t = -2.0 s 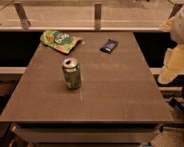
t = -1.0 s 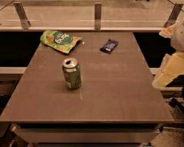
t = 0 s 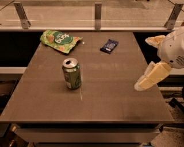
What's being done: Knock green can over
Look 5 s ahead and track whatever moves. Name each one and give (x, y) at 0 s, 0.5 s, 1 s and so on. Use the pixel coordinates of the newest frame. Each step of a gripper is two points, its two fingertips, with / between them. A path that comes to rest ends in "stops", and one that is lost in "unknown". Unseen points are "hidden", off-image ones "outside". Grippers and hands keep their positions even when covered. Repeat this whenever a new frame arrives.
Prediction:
white robot gripper with yellow fingers: (137, 88)/(146, 40) (131, 87)/(140, 41) (131, 86)/(140, 40) (126, 92)/(137, 46) (122, 97)/(133, 52) (116, 101)/(128, 58) (106, 104)/(121, 62) (97, 106)/(113, 63) (90, 106)/(106, 64) (85, 106)/(101, 64) (79, 102)/(96, 63)

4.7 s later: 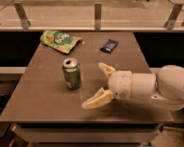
green soda can: (72, 73) (72, 73) (72, 73) (72, 73) (72, 73) (71, 74) (69, 75) (69, 75) (68, 74) (73, 69) (77, 65)
white robot gripper with yellow fingers: (83, 106)/(99, 64) (77, 101)/(95, 62) (70, 98)/(89, 60) (64, 96)/(85, 59) (60, 95)/(81, 59) (59, 86)/(74, 63) (60, 81)/(71, 66) (60, 79)/(71, 66) (60, 78)/(70, 64) (65, 75)/(74, 60) (70, 72)/(77, 56)

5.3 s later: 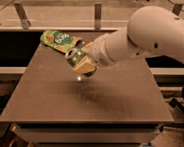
green soda can: (80, 62) (85, 63) (87, 66) (89, 70) (91, 74) (90, 75) (90, 77) (91, 79) (91, 82) (91, 84) (91, 84)
white robot gripper with yellow fingers: (74, 69)/(79, 53) (78, 72)/(83, 56) (82, 76)/(85, 59) (85, 80)/(88, 64) (89, 85)/(91, 68) (87, 86)/(89, 70) (88, 88)/(89, 71) (89, 90)/(90, 73) (90, 93)/(91, 76) (90, 95)/(90, 78) (90, 95)/(90, 78)

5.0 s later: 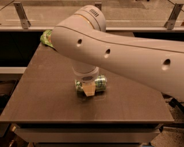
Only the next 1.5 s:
white robot gripper with yellow fingers: (90, 95)/(90, 78) (90, 95)/(90, 78) (90, 98)/(89, 73) (91, 102)/(89, 69)

